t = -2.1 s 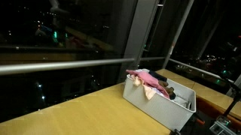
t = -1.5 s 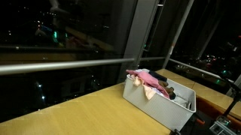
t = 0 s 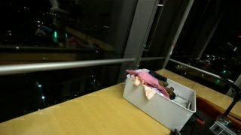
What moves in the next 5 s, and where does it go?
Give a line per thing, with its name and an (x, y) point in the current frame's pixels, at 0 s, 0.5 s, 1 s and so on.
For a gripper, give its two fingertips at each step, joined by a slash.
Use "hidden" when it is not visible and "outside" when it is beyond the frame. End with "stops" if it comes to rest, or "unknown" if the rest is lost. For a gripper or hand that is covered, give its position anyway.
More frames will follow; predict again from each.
pink cloth: (149, 81) (149, 81) (149, 81) (149, 81) (149, 81) (149, 81) (150, 82) (150, 85) (155, 89) (163, 77) (172, 63)
purple checkered garment: (145, 81) (145, 81) (145, 81) (145, 81) (145, 81) (145, 81) (145, 81) (144, 81) (145, 83) (150, 80) (156, 75)
brown plush toy: (165, 88) (165, 88) (165, 88) (165, 88) (165, 88) (165, 88) (165, 88) (164, 88) (165, 91) (172, 76) (178, 57)
gripper: outside outside outside (227, 62)/(231, 63) (197, 53)/(197, 56) (169, 61)/(167, 65) (151, 69)/(147, 73) (145, 82)/(141, 86) (153, 93)/(149, 97) (156, 92)/(155, 94) (166, 72)/(165, 72)

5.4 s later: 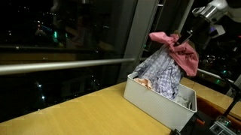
pink cloth: (179, 52) (196, 17) hidden hidden (177, 19) (165, 56) (151, 76) (131, 77) (126, 88) (108, 113) (104, 121)
purple checkered garment: (161, 72) (162, 49) (159, 39) (143, 45) (123, 66) (129, 101) (125, 111) (115, 111) (112, 116) (111, 113) (112, 110)
brown plush toy: (184, 42) hidden hidden hidden hidden (162, 39) (153, 56) (139, 60) (135, 71) (128, 89) (126, 92)
dark navy cloth: hidden (160, 64) (156, 67) (142, 82) (125, 109) hidden hidden hidden (140, 122) stops
peach cloth: (144, 84) (148, 88) hidden hidden hidden hidden hidden hidden hidden (152, 91) (152, 91)
gripper: (174, 48)/(174, 48) (181, 9)/(183, 9) outside outside outside (151, 50)/(152, 51) (143, 68)/(143, 71) (128, 68)/(128, 70) (125, 80)/(124, 83) (129, 72)/(130, 78) (159, 62)/(161, 65)

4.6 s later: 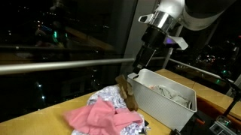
white towel: (172, 97) (172, 97) (172, 97) (172, 98) (172, 98) (172, 99) (171, 99) (172, 98) (174, 96) (173, 88) (169, 71)
gripper: (134, 68)/(135, 73) (164, 63)/(166, 66) (179, 71)/(183, 75) (171, 79)/(176, 86) (169, 93)/(175, 102) (165, 99)/(172, 109) (164, 101)/(168, 109) (167, 101)/(167, 102) (176, 95)/(176, 96) (178, 79)/(178, 80) (173, 50)/(174, 51)

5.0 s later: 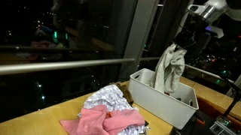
white towel: (169, 71) (161, 43) (141, 39) (129, 48) (122, 75) (115, 104) (114, 106) stops
gripper: (173, 50)/(174, 51) (170, 12)/(171, 12) outside outside (147, 9)/(152, 12) (159, 29)/(168, 35) (158, 53)/(165, 61) (154, 76)/(159, 84) (150, 81)/(154, 89) (147, 86)/(150, 93) (150, 90)/(154, 98)

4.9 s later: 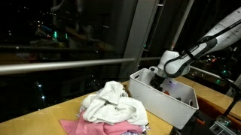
peach cloth: (154, 92) hidden hidden (157, 92) (157, 93) (157, 93) (158, 91) (160, 87) (163, 80) (163, 70) (163, 44)
orange and green plush toy: (170, 96) (171, 97) (171, 97) (175, 98) (175, 99) (176, 99) (177, 98) (177, 97) (174, 97) (172, 97) (172, 96)
gripper: (150, 90)/(154, 97) (149, 93)/(154, 100) (154, 94)/(160, 101) (160, 99)/(166, 106) (160, 101)/(166, 107) (162, 104)/(164, 106) (163, 104)/(163, 104) (165, 91)/(165, 91) (170, 73)/(170, 73) (174, 60)/(174, 60) (176, 28)/(176, 28)

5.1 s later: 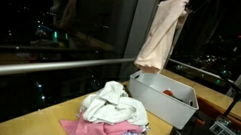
peach cloth: (163, 36) (154, 52) (145, 67) (139, 82) (139, 93) (140, 105) (140, 112) stops
gripper: (178, 15)/(178, 15) (172, 9)/(172, 9) (155, 45)/(155, 45) (151, 55)/(151, 55) (149, 51)/(156, 56) (157, 50)/(167, 56) (160, 64)/(168, 69) (154, 73)/(161, 81) (156, 82)/(164, 91) (158, 91)/(166, 100) (160, 92)/(169, 101)

